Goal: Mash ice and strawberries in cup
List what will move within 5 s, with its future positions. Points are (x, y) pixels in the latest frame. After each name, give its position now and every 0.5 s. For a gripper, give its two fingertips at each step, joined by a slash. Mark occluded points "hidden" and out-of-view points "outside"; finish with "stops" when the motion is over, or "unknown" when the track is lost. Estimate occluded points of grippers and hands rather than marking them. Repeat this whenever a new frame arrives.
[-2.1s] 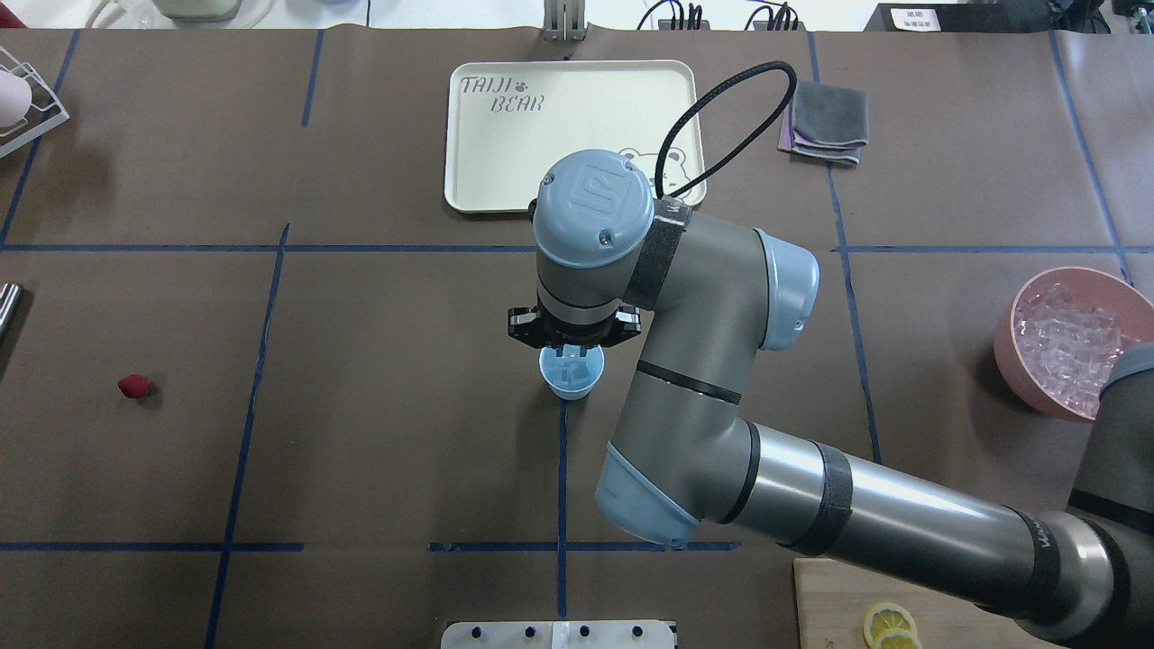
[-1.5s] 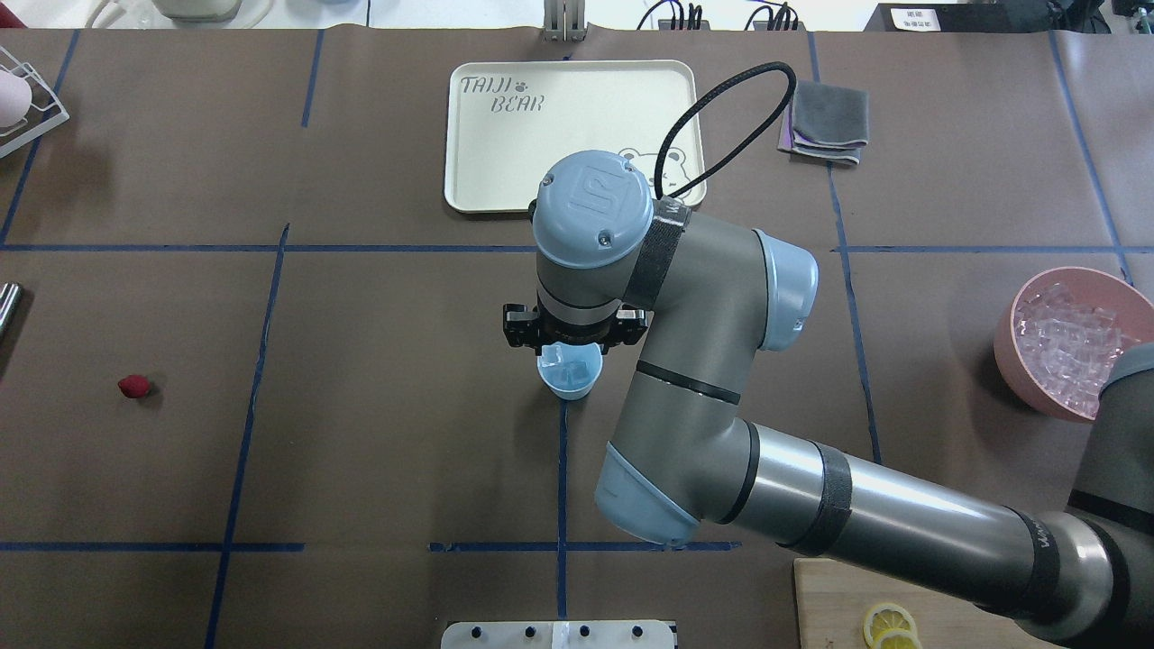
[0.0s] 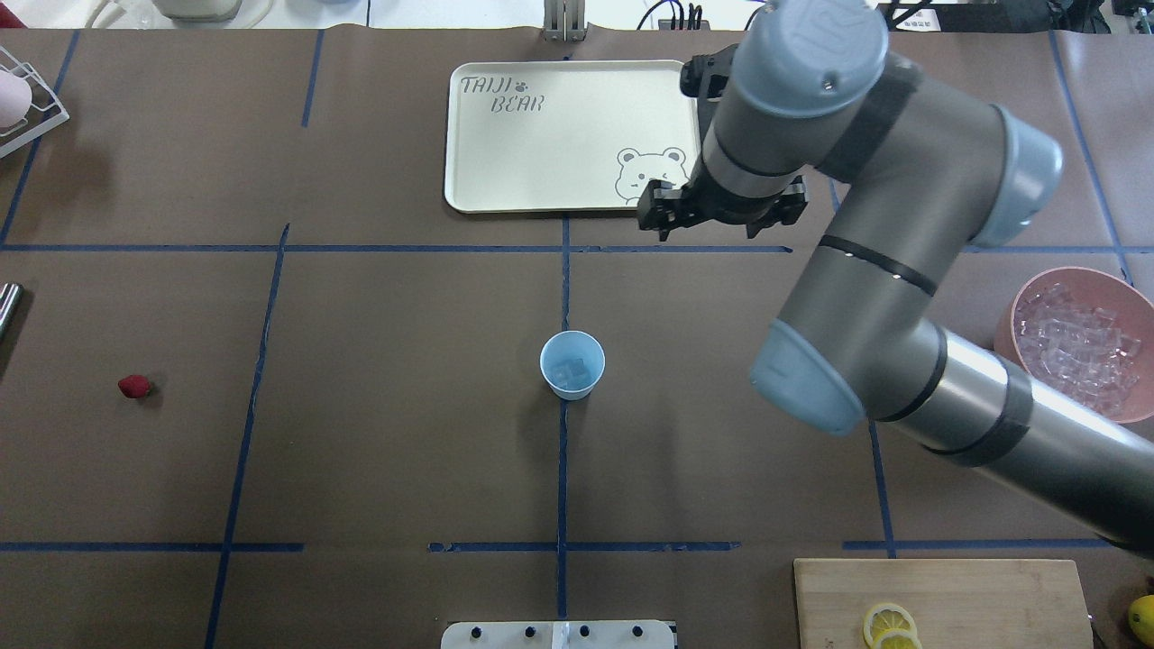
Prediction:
red strawberry: (135, 386) (135, 386) (135, 386) (135, 386) (135, 386) (135, 386) (135, 386) (134, 387) (133, 388) (190, 360) (310, 316)
robot's left gripper: outside outside/(19, 290) (44, 330)/(117, 326) (82, 348)/(149, 344) (98, 368)/(164, 366) (102, 375)/(166, 373) (107, 377)/(163, 375) (122, 378)/(150, 377) (123, 379)/(147, 378) (177, 353)/(202, 352) (286, 299)/(314, 296)
robot's right gripper: (658, 235)/(738, 233) (834, 174)/(915, 167) (1024, 152)/(1103, 135) outside outside outside outside outside outside outside outside

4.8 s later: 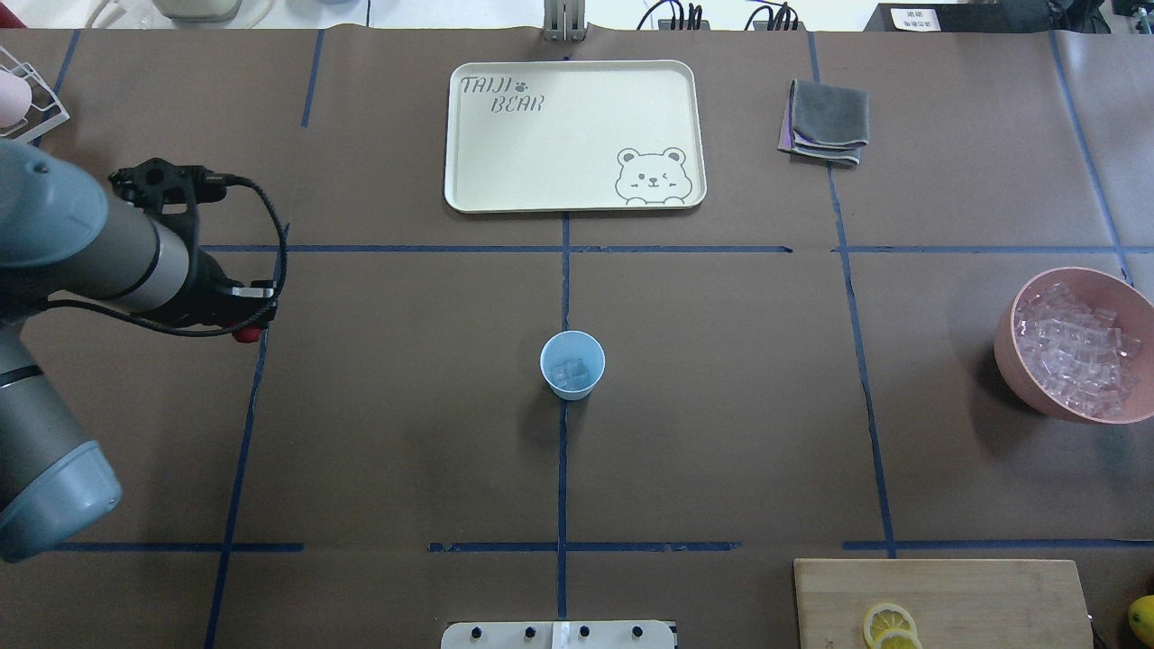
red strawberry: (247, 330) (374, 302) (475, 312) (531, 332) (572, 352) (573, 363) (573, 377) stops
robot's left gripper: (233, 322)/(260, 320) (355, 291)/(382, 286) (489, 312)/(514, 305) (551, 333)/(575, 326) (557, 347)/(582, 340) (558, 354)/(583, 348) (537, 358)/(602, 341) (529, 354)/(603, 336) (413, 316)/(491, 313) (229, 259)/(308, 270) (11, 265)/(90, 278)

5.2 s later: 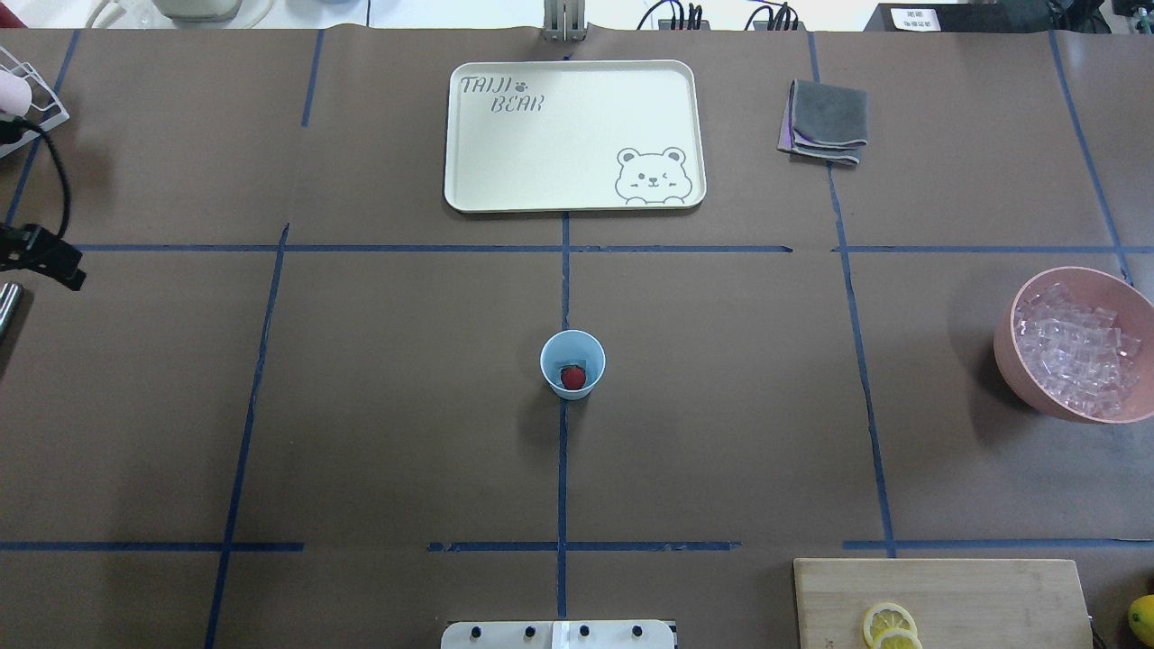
steel muddler with black tip: (2, 319) (2, 319) (2, 319) (2, 319) (2, 319) (2, 319) (1, 318) (0, 317) (2, 294) (4, 245) (26, 164)
robot's left gripper: outside/(44, 288) outside/(8, 303) outside/(18, 300) outside/(21, 299) outside/(24, 312) outside/(28, 323) outside/(19, 328) outside/(5, 329) outside/(15, 296) (2, 188)/(23, 193) (4, 91)/(31, 100)

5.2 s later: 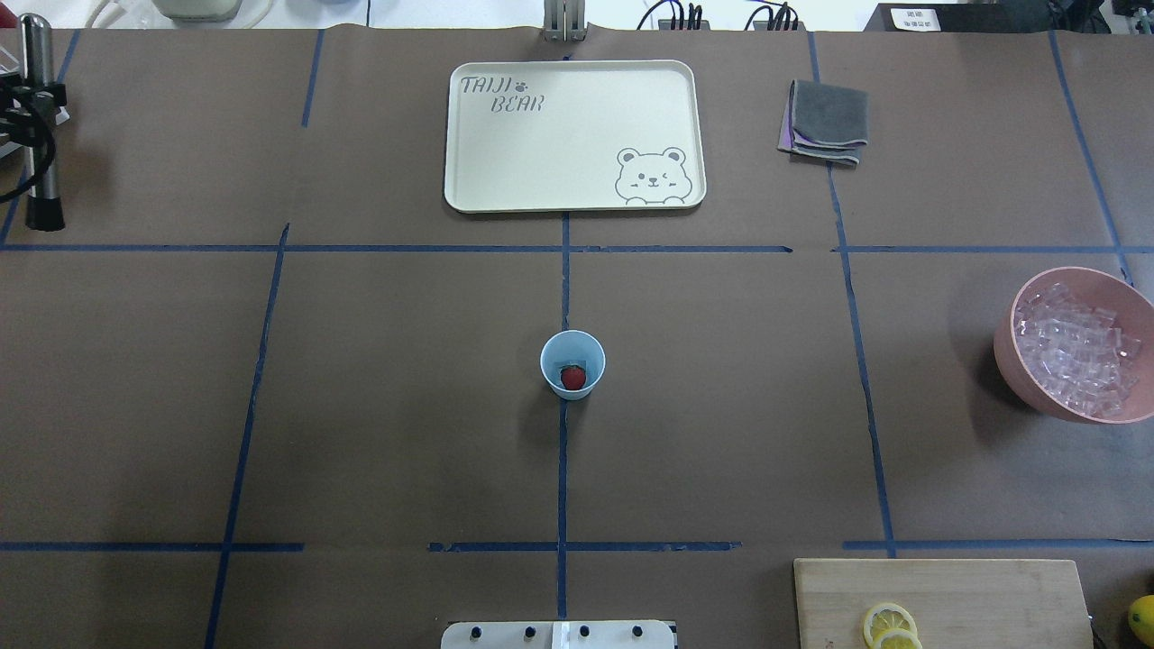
steel muddler with black tip: (40, 124) (162, 136) (357, 191) (463, 224) (506, 261) (535, 274) (564, 286) (575, 299) (570, 311) (563, 318) (574, 322)
robot's left gripper: (35, 79)/(63, 89) (147, 88)/(171, 96) (345, 145)/(364, 155) (460, 180)/(477, 193) (511, 240)/(530, 258) (572, 288)/(593, 308) (576, 255)/(598, 276) (579, 253)/(599, 272) (576, 265)/(594, 283) (567, 277)/(585, 293) (577, 281)/(594, 297)

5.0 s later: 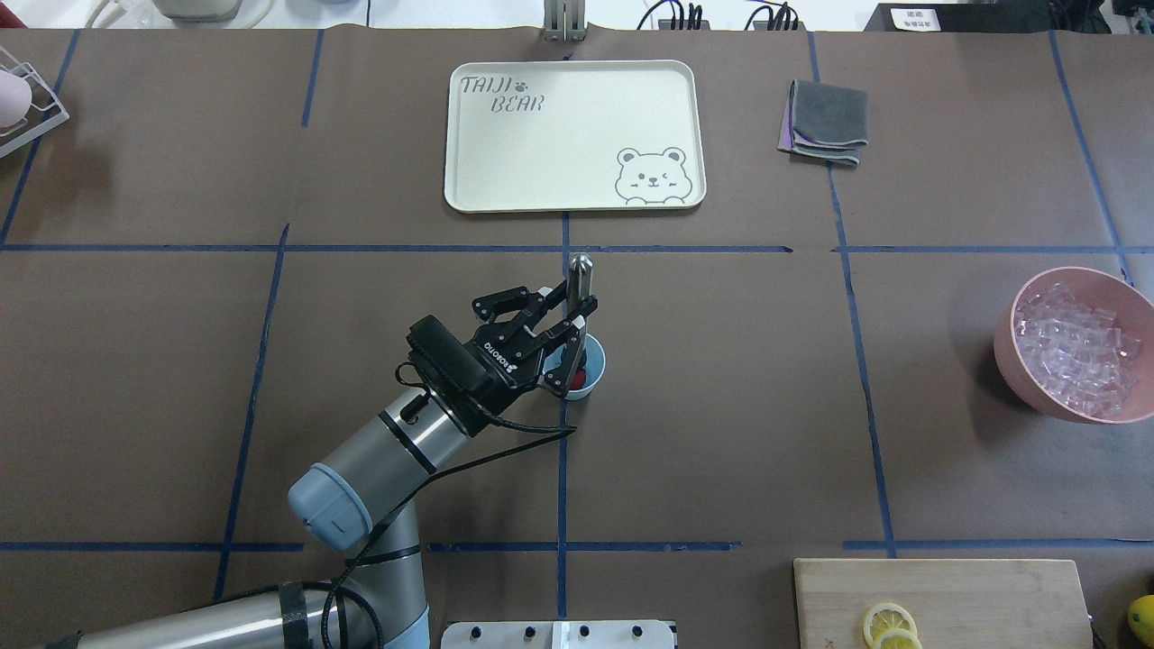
steel muddler with black tip: (575, 323) (575, 322) (573, 319) (573, 317) (567, 289) (563, 267) (490, 203) (381, 172) (250, 172) (148, 205) (45, 295)
robot's left gripper: (577, 281)/(595, 297) (577, 283)/(595, 299) (574, 284)/(592, 299) (573, 279)/(591, 295) (565, 257)/(585, 274) (545, 191)/(568, 207) (450, 148)/(469, 158) (353, 127)/(371, 131) (205, 141)/(222, 140) (100, 209)/(118, 205) (33, 272)/(52, 270)

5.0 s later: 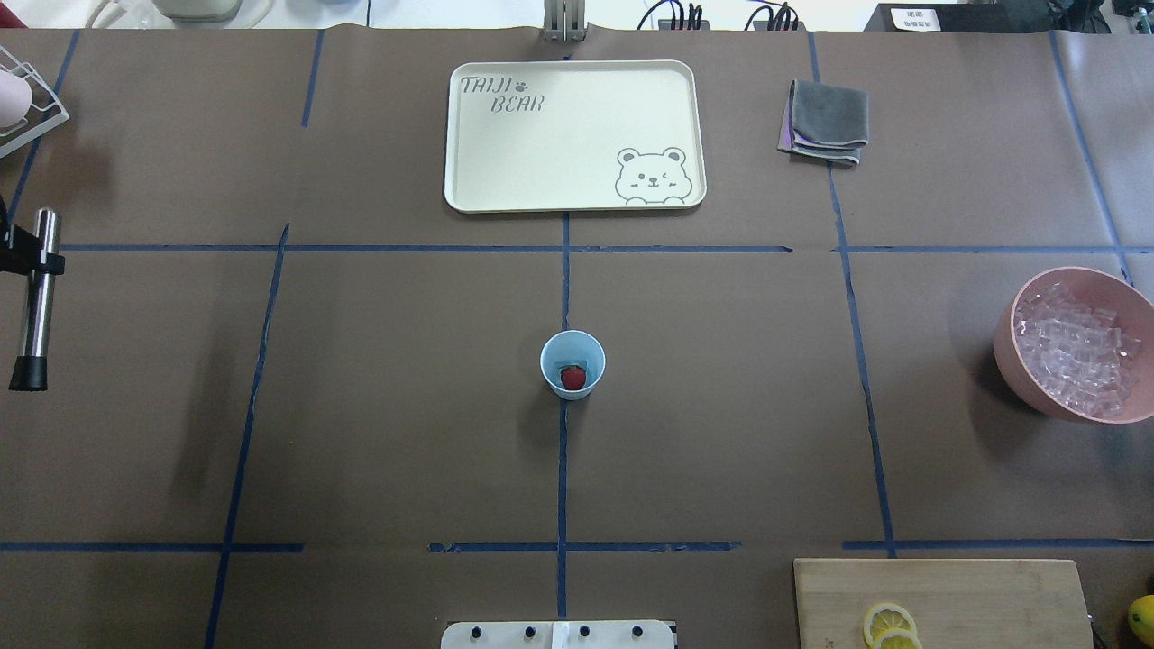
steel muddler with black tip: (38, 301) (4, 283) hidden hidden hidden hidden (0, 310) (0, 321) stops
robot's left gripper: (28, 274)/(47, 273) outside outside outside outside outside outside outside/(1, 333) outside/(7, 322) outside outside

